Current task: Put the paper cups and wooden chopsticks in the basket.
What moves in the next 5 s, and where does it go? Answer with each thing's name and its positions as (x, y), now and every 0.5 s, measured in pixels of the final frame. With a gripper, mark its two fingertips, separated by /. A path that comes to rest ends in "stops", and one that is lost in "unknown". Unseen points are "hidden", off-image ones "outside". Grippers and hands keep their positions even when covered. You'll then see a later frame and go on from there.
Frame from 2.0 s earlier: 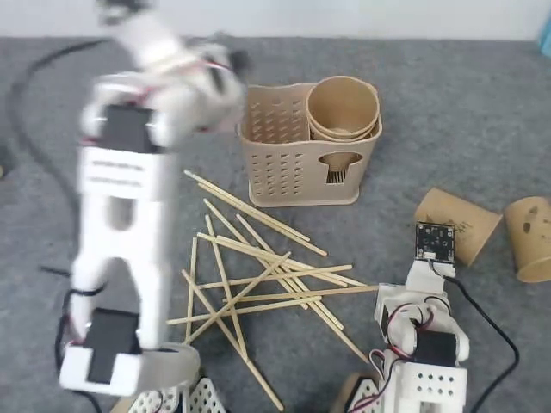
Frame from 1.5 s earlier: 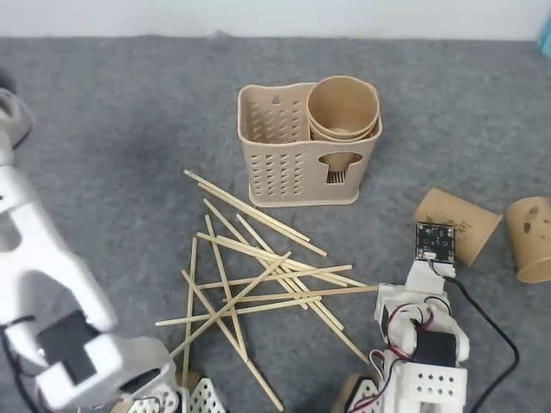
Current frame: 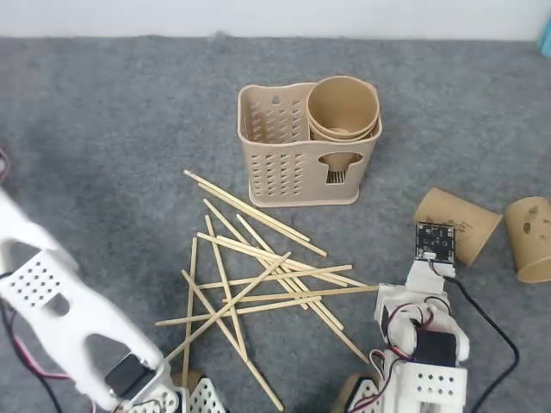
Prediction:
brown paper cup: hidden hidden hidden hidden hidden (2, 167) (9, 156) (20, 148) (22, 159) (18, 150) (93, 121)
left gripper: outside outside outside outside outside outside outside (4, 160)/(8, 156) (12, 156)/(17, 152) (20, 133)/(26, 129) (101, 101)/(108, 96)

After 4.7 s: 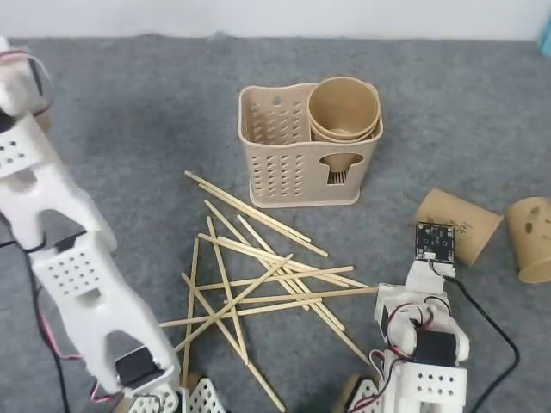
brown paper cup: (17, 138) (144, 109) (271, 81) (347, 71) (345, 89) (344, 108) (343, 119) stops
left gripper: (23, 118)/(30, 114) (152, 90)/(160, 84) (281, 62)/(289, 55) (355, 51)/(369, 47) (346, 65)/(376, 69) (337, 80)/(383, 91) (271, 98)/(326, 109) (119, 121)/(175, 123) (113, 190)/(152, 185) (137, 226)/(166, 221) (142, 232)/(170, 228)
right gripper: (408, 291)/(418, 291) (408, 291)/(418, 291) (408, 291)/(418, 291) (408, 291)/(418, 291) (407, 291)/(418, 291) (407, 291)/(417, 291) (412, 281)/(423, 281) (426, 258)/(438, 257) (450, 247)/(462, 248) (475, 247)/(492, 252) (478, 241)/(503, 249)

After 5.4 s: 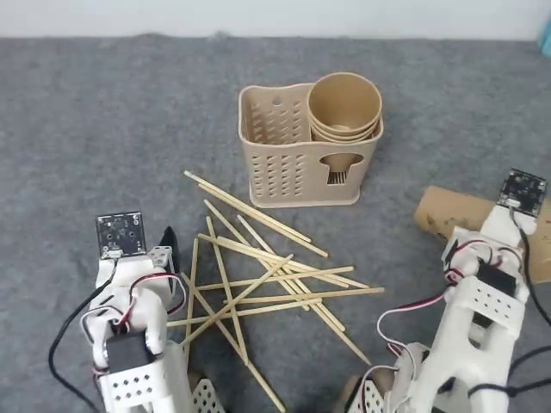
brown paper cup: (459, 219) (480, 205) (489, 222) (457, 241) (447, 256) (445, 258) (444, 257) (444, 256) (436, 214) (426, 162) (392, 113)
right gripper: (472, 234)/(499, 244) (491, 225)/(501, 229) (503, 229)/(511, 228) (479, 229)/(487, 226) (466, 244)/(475, 244) (458, 253)/(484, 243) (461, 256)/(492, 243) (462, 256)/(482, 249) (460, 218)/(474, 213) (458, 170)/(469, 167) (428, 121)/(438, 119)

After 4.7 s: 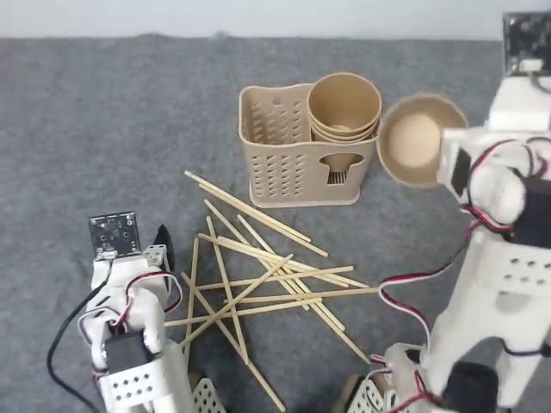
brown paper cup: (422, 141) (372, 94) (350, 96) (346, 105) (343, 113) stops
right gripper: (457, 151)/(467, 149) (409, 101)/(418, 100) (383, 96)/(393, 95) (375, 101)/(397, 98) (368, 110)/(398, 104) (362, 134)/(389, 126) (353, 119)/(372, 116) (357, 109)/(370, 106) (368, 106)/(378, 102) (466, 165)/(478, 159) (542, 256)/(549, 263)

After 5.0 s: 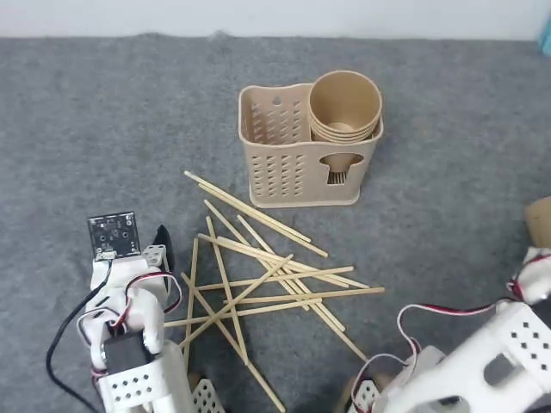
brown paper cup: (547, 237) (547, 237) (547, 233) (549, 225) (549, 221) (549, 220) (548, 221) (548, 224) hidden (539, 231) (544, 236)
right gripper: (542, 256)/(549, 263) (544, 268)/(549, 275) (539, 261)/(549, 269) (533, 248)/(549, 259) (529, 242)/(549, 253) (524, 236)/(548, 247) (522, 235)/(546, 245) (522, 235)/(542, 244) (523, 234)/(533, 237) (534, 237)/(542, 239) (539, 243)/(548, 245)

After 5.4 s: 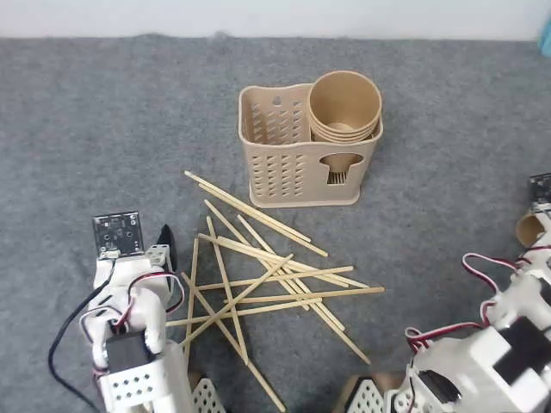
brown paper cup: (542, 237) (530, 241) (518, 245) (508, 248) (508, 247) (509, 246) (513, 241) (492, 197) (418, 117) (367, 74) (357, 82)
right gripper: (540, 244)/(548, 246) (537, 245)/(548, 244) (534, 246)/(547, 242) (531, 246)/(547, 241) (531, 247)/(549, 243) (533, 248)/(549, 245) (537, 244)/(547, 242) (520, 200)/(530, 200) (450, 115)/(461, 114) (402, 73)/(413, 71) (392, 86)/(401, 85)

